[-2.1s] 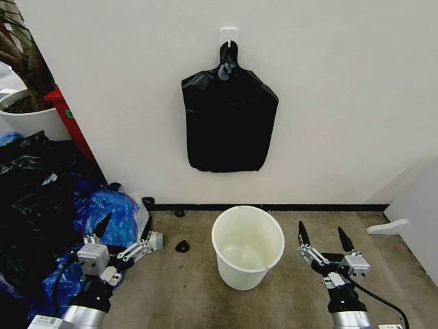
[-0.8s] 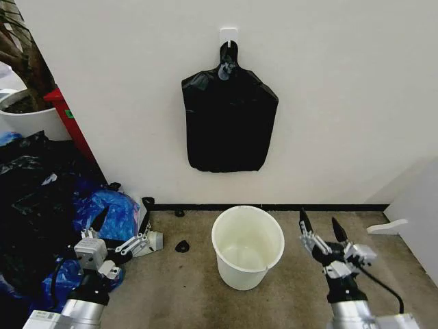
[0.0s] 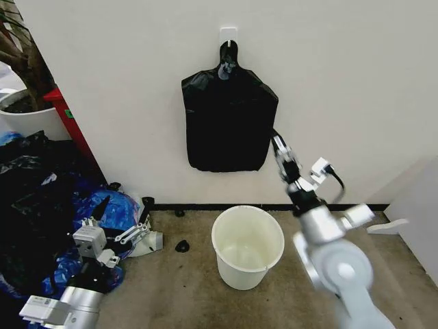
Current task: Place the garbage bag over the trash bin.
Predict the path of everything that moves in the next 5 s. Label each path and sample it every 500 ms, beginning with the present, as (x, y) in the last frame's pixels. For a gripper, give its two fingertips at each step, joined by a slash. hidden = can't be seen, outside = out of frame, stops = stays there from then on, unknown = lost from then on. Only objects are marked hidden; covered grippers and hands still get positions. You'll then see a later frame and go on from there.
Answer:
robot's left gripper: (108, 198)/(146, 203) (100, 206)/(139, 208) (96, 208)/(136, 209) (96, 207)/(136, 208) (96, 206)/(136, 207) (97, 205)/(136, 206) (97, 204)/(137, 205) (99, 203)/(138, 204) (102, 202)/(141, 204) stops
robot's right gripper: (267, 141)/(267, 124) (240, 100)/(242, 76) (231, 87)/(229, 61) (231, 85)/(229, 63) (230, 79)/(228, 57) (228, 71)/(227, 62) (229, 66)/(229, 66) (225, 87)/(225, 87) (227, 123)/(227, 122) (230, 155)/(230, 155) (231, 177)/(231, 177)

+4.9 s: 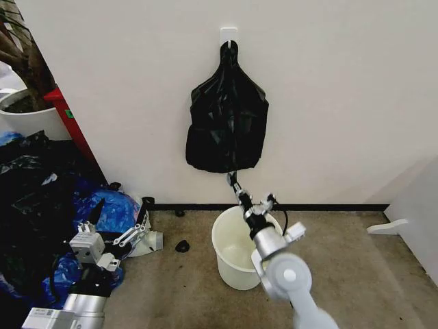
robot's left gripper: (103, 201)/(142, 203) (104, 201)/(143, 203) (105, 201)/(144, 203) (105, 199)/(144, 201) (127, 181)/(159, 186) (131, 160)/(162, 167) (135, 159)/(165, 167) (134, 160)/(166, 168) (134, 164)/(165, 173) stops
robot's right gripper: (232, 173)/(232, 173) (232, 206)/(232, 206) (237, 207)/(237, 207) (241, 173)/(241, 173) (237, 175)/(237, 175) (235, 178)/(234, 178) (244, 194)/(237, 191) (262, 189)/(241, 187) (275, 146)/(247, 143) (247, 144)/(219, 141) (259, 140)/(231, 137)

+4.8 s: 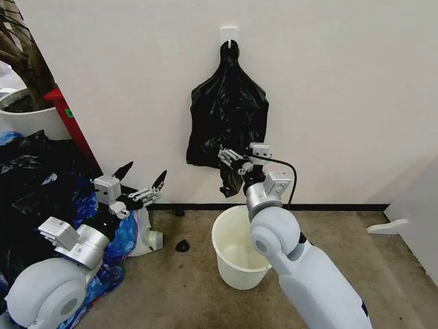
robot's left gripper: (131, 164)/(163, 172) (133, 164)/(164, 171) (136, 165)/(167, 173) (136, 165)/(167, 173) (135, 165)/(166, 173) (136, 165)/(167, 173) (136, 165)/(167, 172) (137, 155)/(168, 165) (154, 126)/(183, 136) (181, 115)/(208, 121) (199, 115)/(226, 120)
robot's right gripper: (254, 141)/(225, 138) (266, 141)/(238, 138) (282, 141)/(254, 137) (267, 139)/(239, 136) (266, 142)/(244, 141) (257, 136)/(250, 135) (257, 121)/(257, 121) (244, 115)/(244, 115) (240, 113)/(240, 113) (244, 114)/(244, 114) (246, 119)/(246, 119)

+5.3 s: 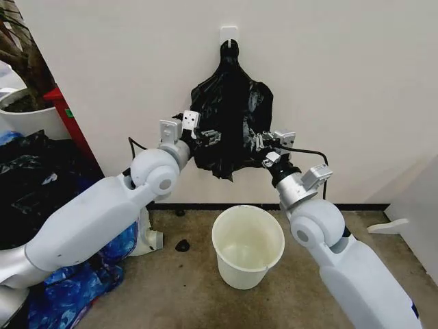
black garbage bag: (231, 120) (233, 119) (232, 116) (244, 133) (253, 150) (256, 170) (257, 190) (252, 209) (247, 229) (243, 250) (245, 257)
robot's left gripper: (195, 123)/(219, 127) (200, 119)/(210, 121) (195, 116)/(195, 116) (199, 127)/(199, 127) (217, 157)/(217, 157) (216, 174)/(216, 174) (213, 193)/(213, 193) (199, 217)/(200, 217) (200, 234)/(200, 234) (192, 251)/(192, 251) (197, 256)/(197, 256)
robot's right gripper: (250, 121)/(250, 121) (261, 124)/(261, 124) (274, 120)/(274, 120) (292, 121)/(292, 121) (313, 150)/(313, 150) (319, 159)/(319, 159) (298, 183)/(298, 183) (280, 209)/(280, 209) (287, 221)/(287, 221) (296, 253)/(296, 253) (293, 266)/(293, 266)

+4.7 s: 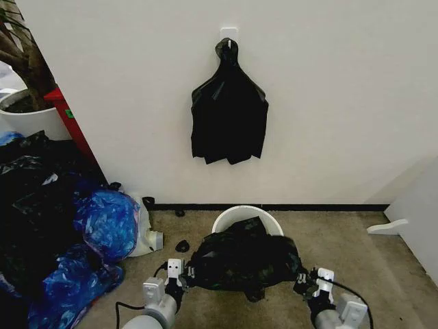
black garbage bag: (244, 260) (246, 254) (244, 250) (243, 249) (242, 249) (242, 248) (242, 248) (238, 248) (238, 251) (239, 253) (240, 254)
robot's left gripper: (194, 259)/(195, 259) (200, 257)/(200, 257) (199, 247)/(199, 247) (200, 243)/(200, 243) (197, 247)/(197, 247) (200, 245)/(200, 245) (199, 253)/(199, 253) (192, 245)/(198, 246) (181, 251)/(201, 253) (182, 254)/(206, 261) (189, 267)/(214, 278)
robot's right gripper: (296, 263)/(296, 263) (294, 256)/(294, 256) (291, 238)/(290, 238) (286, 234)/(285, 234) (280, 237)/(280, 237) (279, 231)/(279, 231) (277, 238)/(277, 238) (282, 235)/(274, 235) (297, 239)/(276, 241) (300, 244)/(279, 250) (309, 252)/(289, 261)

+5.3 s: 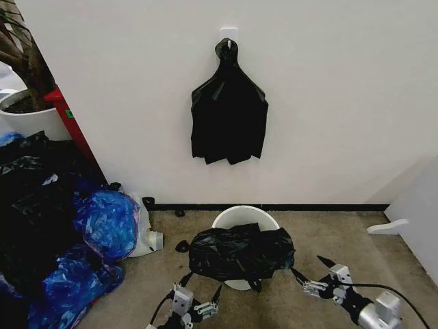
black garbage bag: (241, 254) (241, 254) (241, 254) (241, 254) (241, 254) (241, 254) (241, 253) (241, 251) (243, 246) (255, 237) (262, 232)
white trash bin: (246, 247) (246, 247) (246, 247) (246, 247) (246, 247) (246, 247) (245, 247) (245, 245) (250, 240) (264, 229) (272, 223)
robot's left gripper: (193, 273)/(219, 286) (191, 266)/(219, 274) (154, 229)/(183, 229) (136, 227)/(165, 222) (140, 227)/(169, 223) (141, 221)/(170, 217) (141, 217)/(170, 212) (144, 218)/(174, 213) (147, 216)/(176, 212) (151, 214)/(180, 210) (144, 209)/(173, 204)
robot's right gripper: (314, 257)/(293, 268) (322, 219)/(298, 229) (319, 194)/(295, 197) (306, 176)/(285, 180) (271, 192)/(256, 203) (265, 199)/(252, 212) (257, 209)/(245, 221) (252, 213)/(247, 218) (258, 212)/(258, 212) (278, 206)/(278, 206) (302, 223)/(302, 223)

